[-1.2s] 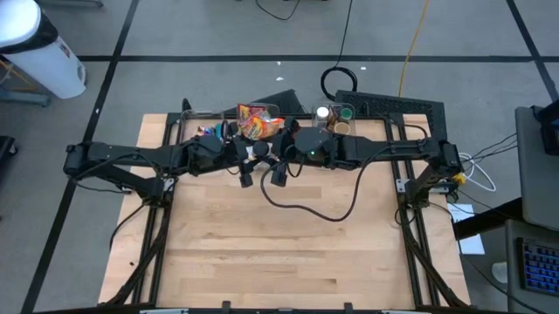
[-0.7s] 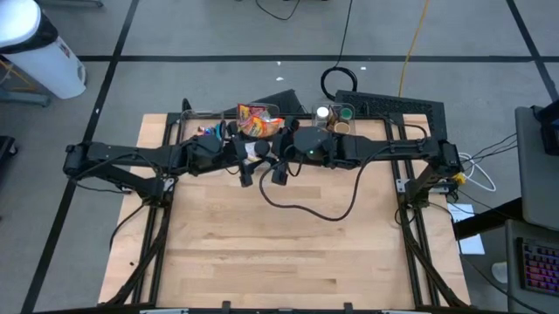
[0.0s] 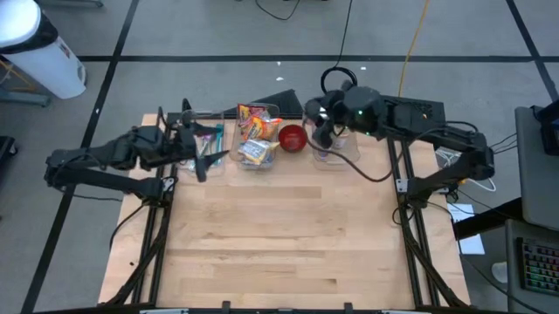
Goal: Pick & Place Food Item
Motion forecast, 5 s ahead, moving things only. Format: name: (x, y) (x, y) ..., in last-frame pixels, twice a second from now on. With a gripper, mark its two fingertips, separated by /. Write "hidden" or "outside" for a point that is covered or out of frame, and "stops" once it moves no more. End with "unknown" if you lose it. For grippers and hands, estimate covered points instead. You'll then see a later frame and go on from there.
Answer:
black-capped spice bottle: (313, 114) (335, 136) (340, 146) stops
robot's left gripper: (225, 129)/(231, 149) (235, 152)/(237, 170) (238, 152)/(240, 171) (238, 152)/(240, 171) (244, 155)/(246, 173) (249, 155)/(252, 172) (248, 154)/(251, 171) (220, 140)/(223, 157) (198, 145)/(200, 160) (204, 147)/(209, 162) (210, 151)/(215, 164)
robot's right gripper: (305, 113)/(312, 102) (332, 130)/(340, 121) (338, 143)/(345, 136) (340, 145)/(349, 140) (337, 145)/(345, 140) (336, 146)/(344, 142) (333, 147)/(346, 140) (337, 140)/(346, 130) (356, 140)/(361, 134) (359, 153)/(362, 147) (353, 159)/(356, 153)

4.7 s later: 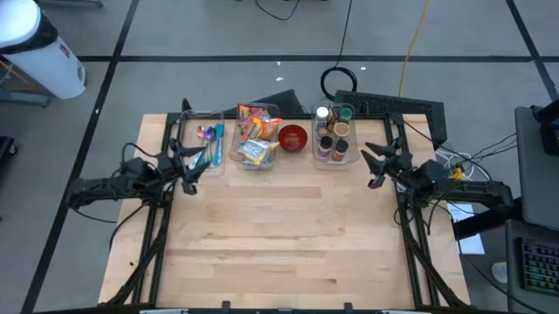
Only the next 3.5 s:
robot's left gripper: (206, 148)/(211, 163) (212, 152)/(217, 165) (215, 157)/(219, 171) (216, 159)/(218, 164) (214, 155)/(215, 157) stops
robot's right gripper: (357, 155)/(361, 148) (351, 162)/(354, 156) stops

